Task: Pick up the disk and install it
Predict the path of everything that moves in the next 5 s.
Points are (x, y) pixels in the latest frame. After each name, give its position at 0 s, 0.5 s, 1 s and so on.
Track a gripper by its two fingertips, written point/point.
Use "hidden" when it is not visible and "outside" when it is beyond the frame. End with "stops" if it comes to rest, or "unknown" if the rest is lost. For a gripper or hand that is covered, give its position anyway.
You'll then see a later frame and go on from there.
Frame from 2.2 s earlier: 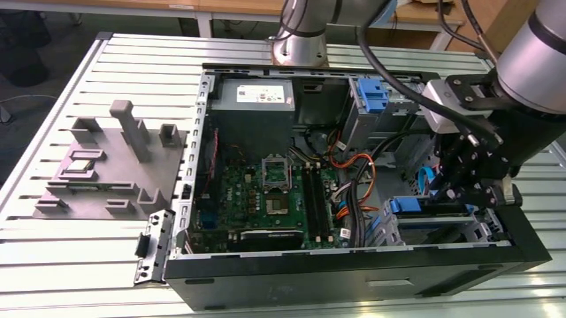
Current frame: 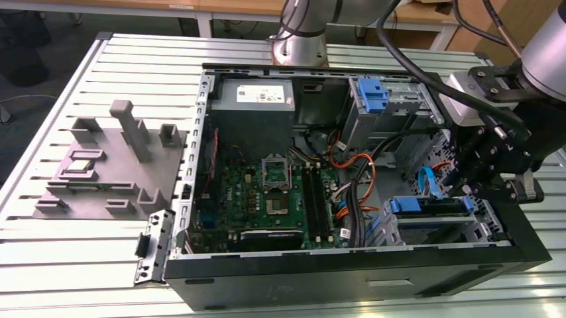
black power connector with red and orange wires: (452, 190) (452, 190) (452, 190) (452, 190) (451, 190) (451, 190) (451, 189) (450, 186) (449, 184) (448, 182) (446, 178)
black robot gripper: (443, 183)/(448, 189) (443, 183)/(448, 189) (443, 183)/(448, 189) (443, 183)/(448, 189) (442, 183)/(447, 189) (442, 183)/(447, 189) (442, 181)/(447, 188) (441, 179)/(446, 185) (440, 177)/(445, 183) (439, 174)/(444, 180) (437, 170)/(442, 176)

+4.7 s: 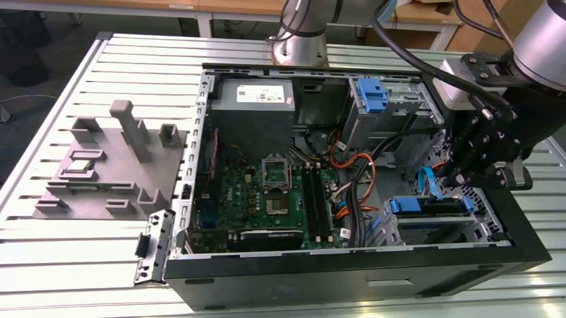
black power connector with red and orange wires: (447, 181) (444, 176) (441, 170) (439, 165) (439, 162) (442, 160) (447, 159) (451, 158) (455, 158) (460, 158) (464, 160)
black robot gripper: (439, 173)/(444, 179) (436, 167)/(441, 174) (433, 162)/(438, 168) (430, 156)/(435, 163) (430, 153)/(435, 159) (433, 152)/(438, 158) (437, 151)/(442, 157) (441, 150)/(447, 157) (446, 150)/(451, 156) (450, 149)/(455, 155) (455, 149)/(460, 155)

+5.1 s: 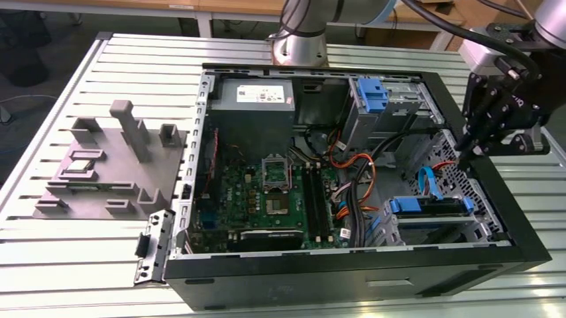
black power connector with red and orange wires: (464, 160) (465, 161) (464, 162) (462, 164) (459, 165) (456, 167) (453, 168) (450, 169) (450, 171) (452, 176) (453, 178)
black robot gripper: (455, 148)/(461, 155) (458, 148)/(463, 155) (458, 149)/(464, 156) (457, 151)/(463, 157) (454, 153)/(459, 159) (451, 155)/(456, 161) (447, 156)/(453, 163) (444, 158)/(449, 164) (445, 161)/(451, 167) (447, 164)/(452, 171) (448, 167)/(454, 173)

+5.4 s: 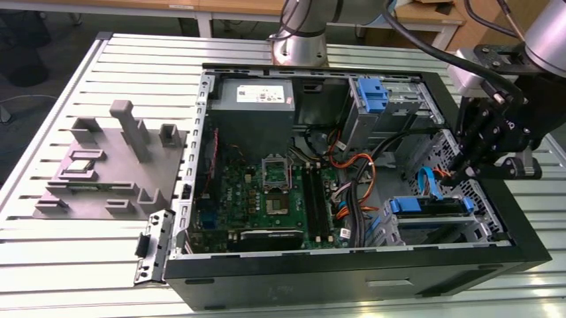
black power connector with red and orange wires: (454, 179) (456, 178) (459, 177) (462, 176) stops

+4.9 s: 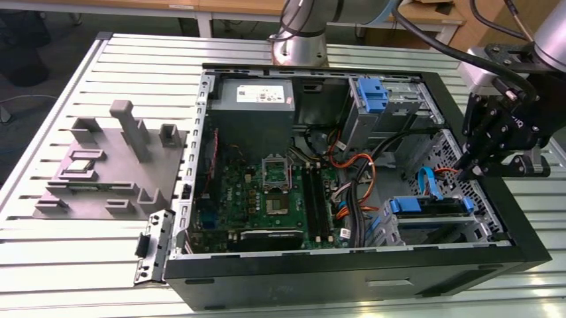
black power connector with red and orange wires: (465, 175) (460, 177) (455, 182) (457, 186) (459, 189) stops
black robot gripper: (456, 167)/(462, 173) (451, 170)/(456, 176) (447, 176)/(453, 182) (448, 180)/(454, 186) (450, 183)/(455, 189) stops

